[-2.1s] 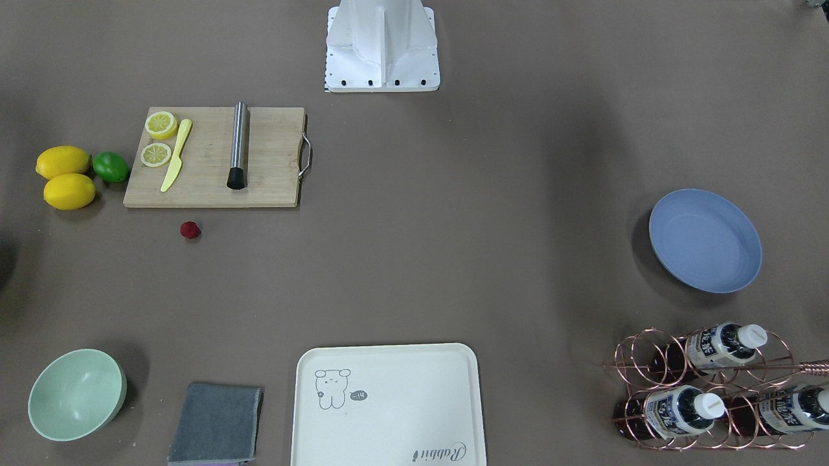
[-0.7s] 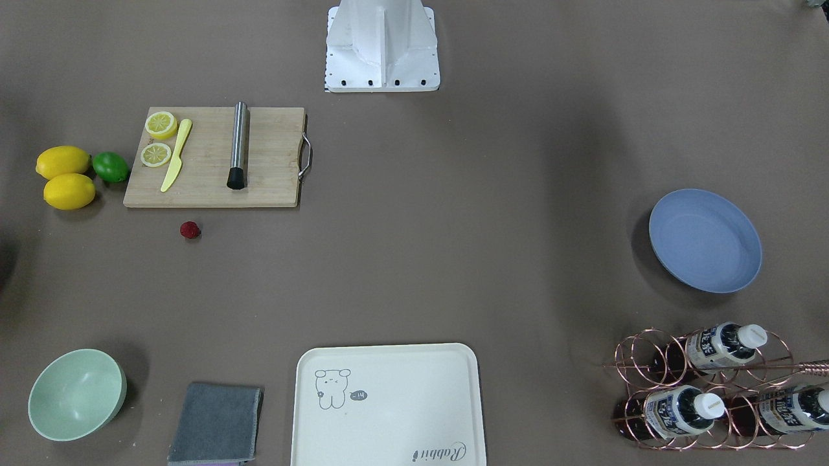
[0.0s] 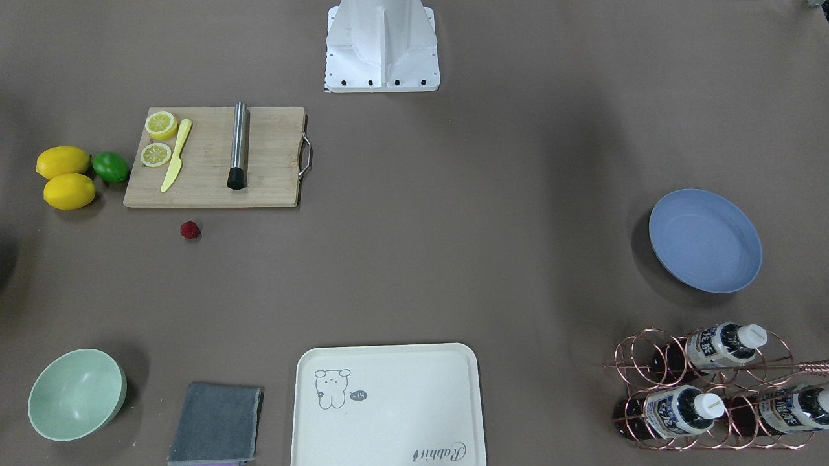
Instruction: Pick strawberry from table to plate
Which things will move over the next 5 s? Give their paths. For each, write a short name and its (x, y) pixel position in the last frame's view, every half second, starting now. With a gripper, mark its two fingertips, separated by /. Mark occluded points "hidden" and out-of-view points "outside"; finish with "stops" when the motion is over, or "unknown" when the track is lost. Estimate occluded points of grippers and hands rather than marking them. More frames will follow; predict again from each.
robot's left gripper: outside outside outside outside outside outside/(827, 168) outside/(825, 182) outside/(809, 220) (805, 253)/(758, 244) (792, 254)/(747, 245) (782, 251)/(738, 242)
robot's right gripper: outside outside outside outside outside outside outside (10, 227)/outside (53, 227)/(1, 227) (88, 231)/(37, 228) (108, 231)/(57, 228)

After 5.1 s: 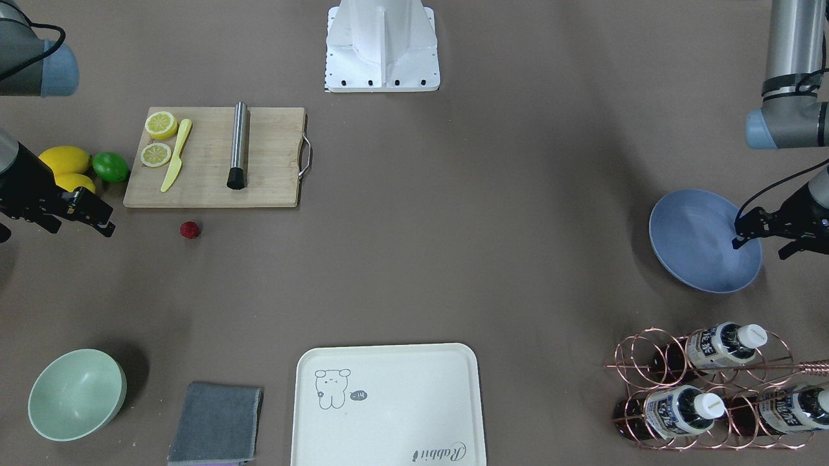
blue plate: (705, 241) (687, 237) (669, 233) (652, 229) (575, 224) (493, 219) (417, 213) (403, 206) (389, 199) (385, 200) (387, 208)
robot's left gripper: (780, 251)/(736, 241) (764, 251)/(731, 242) (733, 242)/(726, 240) (696, 236)/(694, 235) (636, 233)/(635, 233) (554, 224)/(553, 223) (473, 208)/(472, 208) (448, 195)/(446, 195) (443, 192)/(441, 192) (443, 192)/(441, 192) (457, 195)/(429, 189)
robot's right gripper: (109, 232)/(59, 228) (118, 233)/(67, 229) (121, 233)/(71, 230) (122, 235)/(72, 231) (134, 240)/(83, 237) (176, 233)/(126, 232) (207, 220)/(159, 222) (209, 222)/(162, 223) (209, 227)/(166, 228) (201, 234)/(185, 234) (203, 239)/(186, 239)

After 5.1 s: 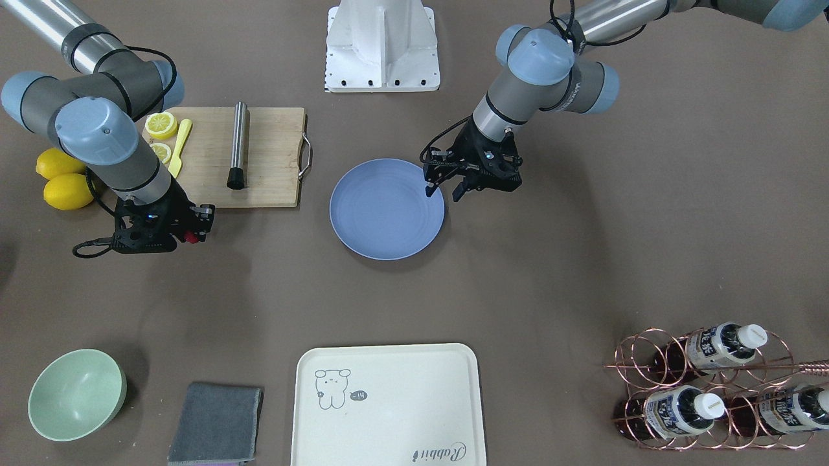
red strawberry: (192, 236) (217, 233) (259, 223) (330, 202) (363, 204) (382, 206) (387, 208) stops
robot's left gripper: (460, 195)/(429, 189) (515, 218)/(473, 205) (616, 241)/(569, 223) (686, 235)/(638, 219) (750, 225)/(701, 210) (793, 208)/(745, 192) (806, 200)/(758, 184) outside/(797, 164) outside stops
robot's right gripper: (204, 239)/(187, 240) (229, 237)/(212, 238) (299, 219)/(283, 219) (355, 197)/(339, 197) (383, 204)/(368, 204) (393, 214)/(378, 214) (405, 205)/(374, 206) (359, 183)/(310, 184) (159, 193)/(100, 199) outside outside

